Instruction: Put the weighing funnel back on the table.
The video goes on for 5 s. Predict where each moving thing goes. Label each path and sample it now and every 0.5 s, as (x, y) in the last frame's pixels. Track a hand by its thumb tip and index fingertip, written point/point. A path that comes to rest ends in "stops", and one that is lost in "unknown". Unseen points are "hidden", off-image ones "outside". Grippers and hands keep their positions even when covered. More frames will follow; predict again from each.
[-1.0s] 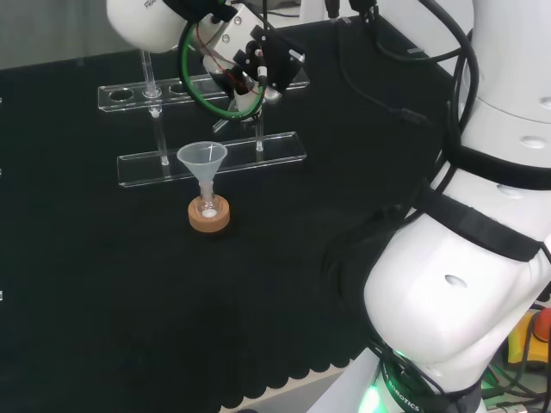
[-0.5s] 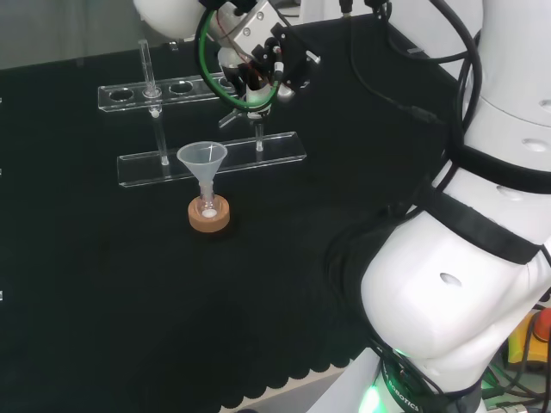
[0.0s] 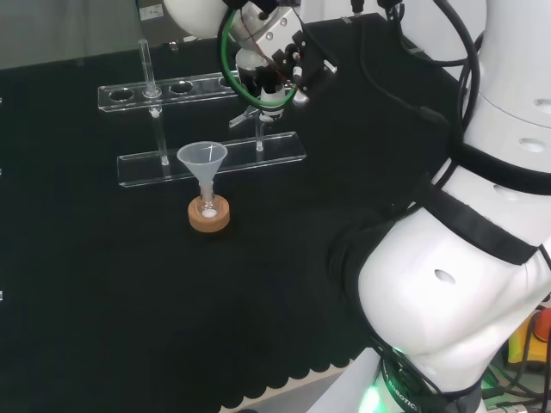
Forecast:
glass weighing funnel: (252, 114) (262, 125) (268, 143) (271, 155) (270, 169) (270, 179) (269, 180) (271, 178) (272, 179) stops
robot hand: (268, 118)/(263, 106) (277, 131)/(274, 118) (284, 149)/(280, 136) (286, 162)/(282, 148) (285, 177)/(282, 163) (284, 187)/(280, 172) (283, 187)/(280, 173) (284, 187)/(281, 173) (286, 189)/(282, 174) (285, 190)/(282, 175) (284, 194)/(281, 178)

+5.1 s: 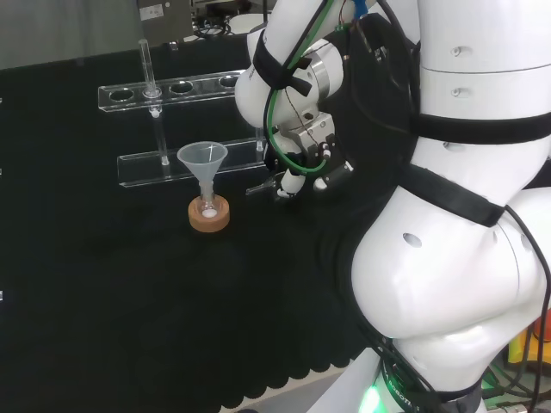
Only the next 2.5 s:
robot hand: (283, 194)/(281, 179) (284, 196)/(282, 181) (282, 195)/(281, 181) (287, 194)/(283, 179) (288, 185)/(288, 172) (288, 177)/(290, 166)

